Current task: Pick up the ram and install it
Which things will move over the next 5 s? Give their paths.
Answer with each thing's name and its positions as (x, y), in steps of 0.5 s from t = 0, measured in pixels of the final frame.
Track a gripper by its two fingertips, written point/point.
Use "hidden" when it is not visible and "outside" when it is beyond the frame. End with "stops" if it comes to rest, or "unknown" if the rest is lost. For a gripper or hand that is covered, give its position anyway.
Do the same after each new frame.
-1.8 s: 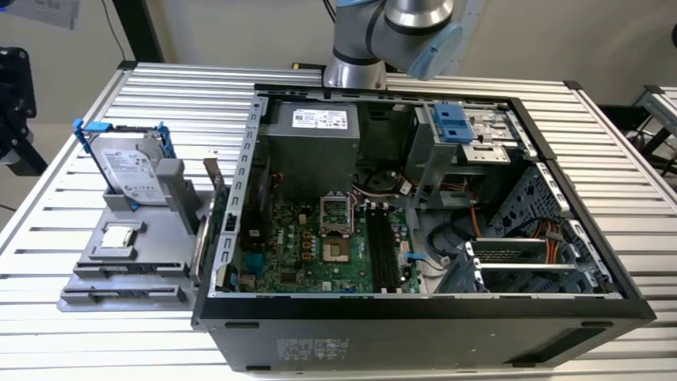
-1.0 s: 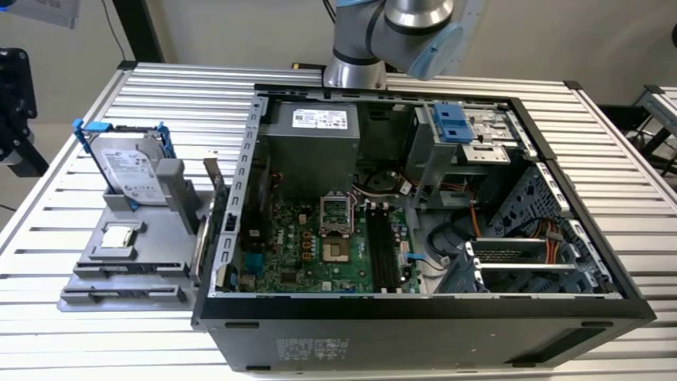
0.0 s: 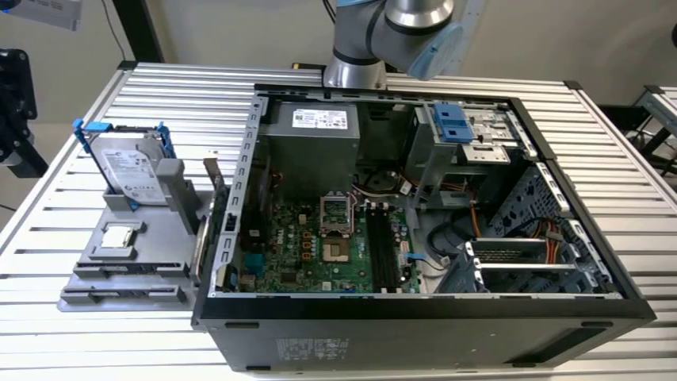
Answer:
gripper: (32, 172)/(32, 172) (35, 162)/(24, 179) (44, 131)/outside (43, 131)/outside (46, 133)/(1, 202) (51, 138)/(5, 207) (57, 144)/(14, 212) (61, 150)/(19, 217) (63, 152)/(21, 219) (67, 158)/(27, 225) (71, 164)/(32, 231)

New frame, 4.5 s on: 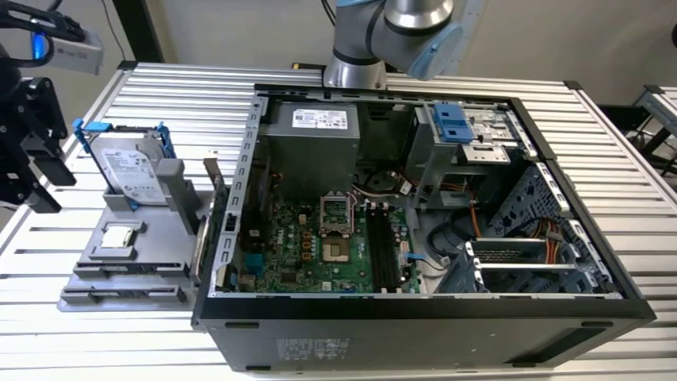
gripper: (67, 158)/(27, 225) (71, 164)/(32, 231) (74, 172)/(36, 239) (76, 179)/(39, 247) (75, 187)/(38, 255) (76, 195)/(40, 265) (79, 203)/(43, 273) (83, 208)/(48, 277) (86, 213)/(53, 281) (90, 218)/(58, 286) (94, 223)/(64, 290)

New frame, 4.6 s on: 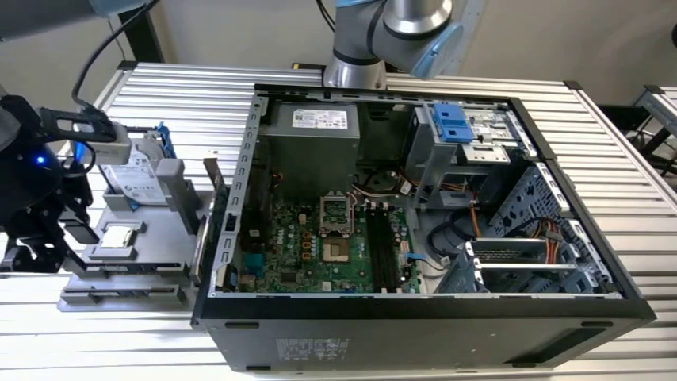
gripper: (91, 219)/(59, 286) (95, 223)/(65, 290) (98, 228)/(69, 294) (102, 232)/(73, 298) (106, 236)/(77, 302) (107, 243)/(79, 309) (109, 250)/(81, 317) (113, 254)/(86, 320) (116, 257)/(90, 322) stops

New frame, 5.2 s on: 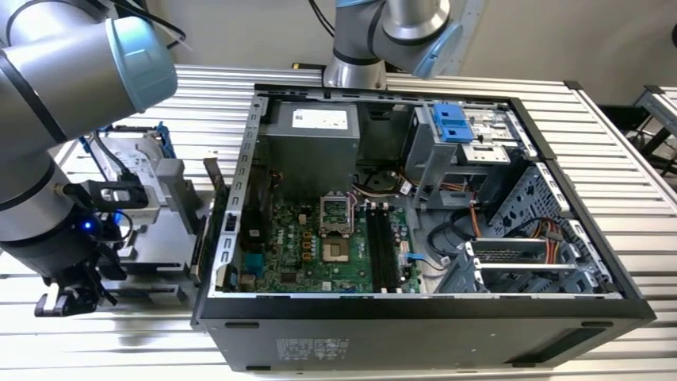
gripper: (120, 258)/(93, 321) (119, 258)/(93, 321) (119, 258)/(93, 321) (118, 258)/(93, 322) (118, 259)/(93, 323) (110, 293)/(110, 293) stops

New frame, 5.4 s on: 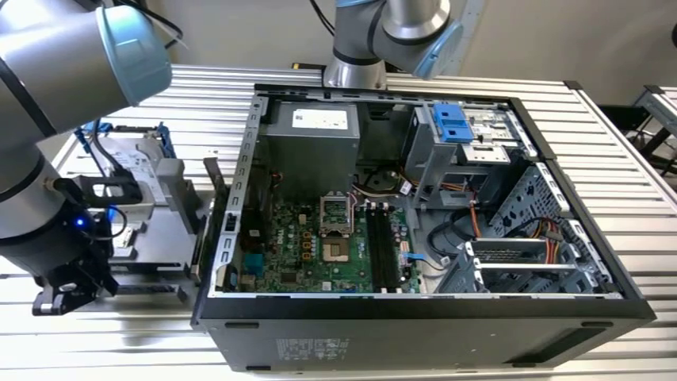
RAM stick: (117, 289) (116, 288) (114, 287) (113, 285) (111, 284) (109, 283) (108, 281) (106, 280) stops
gripper: (106, 292)/(106, 292) (105, 291)/(105, 291) (104, 289)/(104, 289) (102, 288)/(102, 288) (101, 287)/(101, 287) (100, 285)/(100, 285) (98, 284)/(98, 284) (97, 283)/(97, 283) stops

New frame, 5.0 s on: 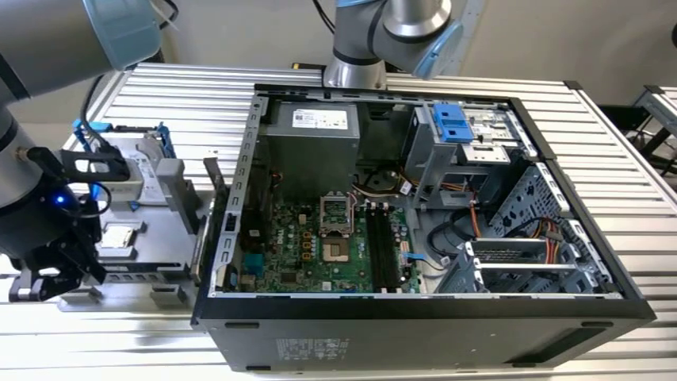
RAM stick: (103, 277) (101, 276) (100, 274) (98, 273) (97, 272) (96, 271) (95, 269) (94, 268) stops
gripper: (94, 280)/(94, 280) (92, 278)/(92, 278) (91, 277)/(91, 277) (90, 275)/(90, 275) (88, 274)/(88, 274) (87, 273)/(87, 273) (86, 272)/(86, 272) (84, 270)/(84, 270) stops

